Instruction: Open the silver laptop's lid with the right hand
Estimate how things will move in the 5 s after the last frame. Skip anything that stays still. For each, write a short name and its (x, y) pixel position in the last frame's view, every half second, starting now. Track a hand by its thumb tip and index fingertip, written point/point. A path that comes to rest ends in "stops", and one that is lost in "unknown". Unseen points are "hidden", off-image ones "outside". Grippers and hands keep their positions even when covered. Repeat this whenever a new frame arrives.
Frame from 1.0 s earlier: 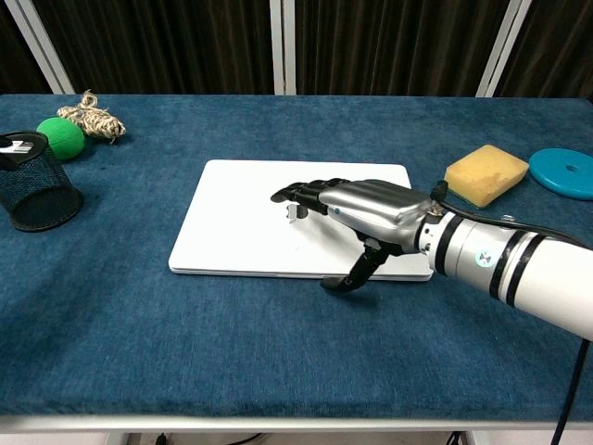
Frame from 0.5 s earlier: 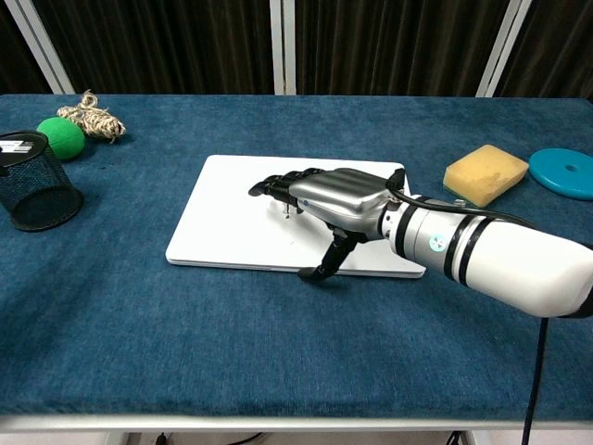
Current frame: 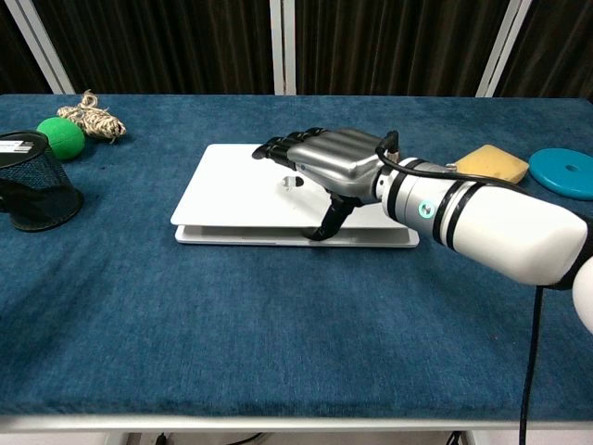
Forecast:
silver laptop: (296, 196) (296, 177) (296, 171) (295, 171) (292, 161) (290, 134) (289, 114) (287, 105) stops
right robot hand: (303, 233)/(253, 156) (312, 190)/(254, 107) (311, 177)/(254, 94) (312, 171)/(257, 91) (312, 140)/(265, 62) (331, 84)/(288, 1) outside outside outside outside outside
left robot hand: outside (101, 314)/(149, 220) (163, 293)/(208, 211) (178, 287)/(218, 215) (179, 279)/(221, 213) (177, 277)/(219, 213) (172, 275)/(217, 214) (165, 274)/(213, 213) (145, 251)/(194, 184) (7, 208)/(64, 120) outside

